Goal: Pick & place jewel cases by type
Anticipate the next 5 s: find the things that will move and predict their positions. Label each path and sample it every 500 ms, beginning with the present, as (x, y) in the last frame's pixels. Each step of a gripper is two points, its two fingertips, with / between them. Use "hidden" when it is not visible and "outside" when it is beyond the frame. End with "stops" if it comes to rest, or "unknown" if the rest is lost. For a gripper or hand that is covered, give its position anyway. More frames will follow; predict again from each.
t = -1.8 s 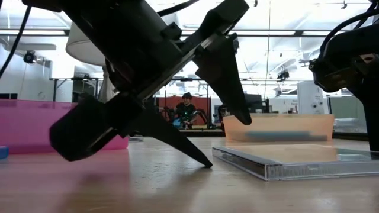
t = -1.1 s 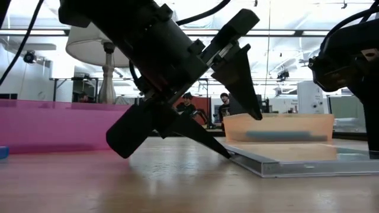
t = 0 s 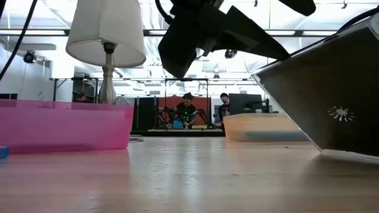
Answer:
clear CD jewel case with black tray: (335, 97) (332, 105) (332, 106) (328, 114) (324, 123) (330, 110) (339, 91) (341, 87) (340, 89) (339, 90) (295, 89)
robot's left gripper: (286, 66)/(308, 27) (281, 77)/(306, 37) (280, 79)/(306, 39) (262, 103)/(292, 67) (262, 101)/(292, 65) (281, 79)/(308, 38) (294, 53)/(316, 12) (298, 49)/(319, 8) (300, 45)/(317, 6) (306, 35)/outside (320, 14)/outside
robot's right gripper: outside outside outside outside outside outside outside outside (364, 153)/(364, 153) (349, 151)/(349, 151) (338, 145)/(338, 145)

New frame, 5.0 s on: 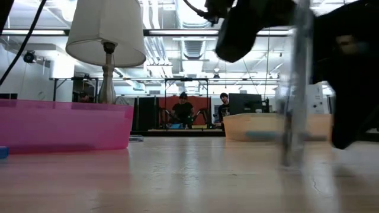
clear CD jewel case with black tray: (295, 89) (278, 93) (275, 93) (268, 115) (258, 151) (256, 159) stops
robot's left gripper: (320, 14)/outside (323, 8)/outside (322, 5)/outside (282, 14)/outside (268, 21)/outside (224, 67)/(259, 34) (176, 104)/(207, 77) (149, 96)/(169, 60) (147, 120)/(168, 85) (169, 137)/(199, 100) (162, 162)/(194, 127)
robot's right gripper: (338, 145)/(338, 145) (342, 141)/(342, 141) (339, 138)/(339, 138) (339, 139)/(339, 139) (341, 141)/(341, 141) (360, 144)/(360, 144) (343, 135)/(343, 135) (344, 103)/(362, 123) (333, 102)/(361, 126) (333, 102)/(359, 126) (334, 108)/(362, 131)

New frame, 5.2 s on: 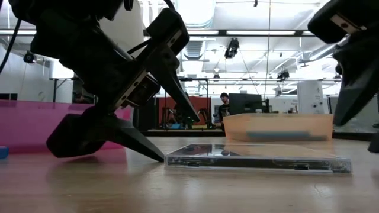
clear CD jewel case with black tray: (256, 159) (256, 159) (256, 159) (258, 158) (261, 158) (259, 154) (253, 146) (244, 127) (238, 117) (231, 110) (228, 106)
robot's left gripper: (162, 164)/(195, 130) (163, 163)/(195, 127) (167, 160)/(198, 123) (171, 160)/(201, 127) (192, 144)/(220, 112) (188, 149)/(216, 117) (185, 150)/(214, 118) (185, 150)/(213, 119) (185, 150)/(213, 119) (185, 150)/(213, 119) (195, 142)/(221, 110)
robot's right gripper: (340, 124)/(373, 147) (324, 141)/(362, 168) (308, 125)/(356, 161) (295, 129)/(332, 157) (278, 129)/(311, 154) (271, 117)/(301, 142) (265, 103)/(295, 130) (254, 71)/(280, 98) (243, 59)/(267, 85) (229, 52)/(250, 77) (216, 48)/(238, 76)

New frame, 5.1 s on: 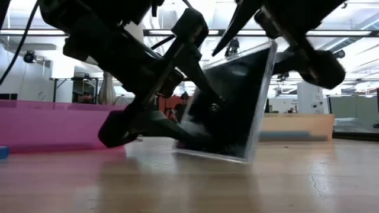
clear CD jewel case with black tray: (229, 105) (228, 103) (225, 99) (219, 76) hidden hidden hidden hidden hidden hidden (142, 13)
robot's left gripper: (198, 140)/(223, 108) (195, 143)/(221, 109) (190, 136)/(217, 98) (201, 0)/outside outside outside outside outside outside outside (130, 3)/(130, 3)
robot's right gripper: (216, 55)/(239, 82) (221, 60)/(238, 79) (232, 70)/(233, 71) (234, 26)/(235, 28) outside outside outside outside outside outside outside

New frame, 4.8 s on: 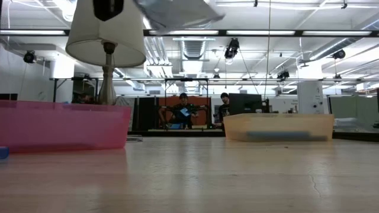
clear CD jewel case with black tray: (173, 2) (115, 27) (84, 58) (60, 90) (50, 107) (47, 111) (44, 118) (42, 130) (42, 138) (43, 143) (43, 143)
robot's left gripper: outside (103, 22)/(103, 22) (70, 46)/(70, 46) (46, 80)/(46, 80) (35, 105)/(35, 105) (33, 108)/(33, 108) (27, 100)/(22, 107) (15, 92)/outside (40, 60)/(35, 65) (94, 63)/(114, 64) (126, 80)/(146, 80)

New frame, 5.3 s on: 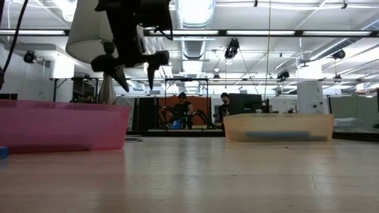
clear plastic CD jewel case: (120, 138) (120, 138) (120, 138) (126, 138) (142, 138) (157, 139) (170, 140) (178, 141) (178, 141) (182, 141) (191, 144)
robot's left gripper: (131, 90)/(152, 88) (118, 114)/(140, 111) (112, 121)/(133, 120) (111, 127)/(132, 127) (135, 134)/(155, 133) (172, 140)/(193, 140) (195, 131)/(220, 127) (197, 131)/(226, 126) (193, 135)/(219, 132) (196, 142)/(224, 137) (209, 146)/(244, 134)

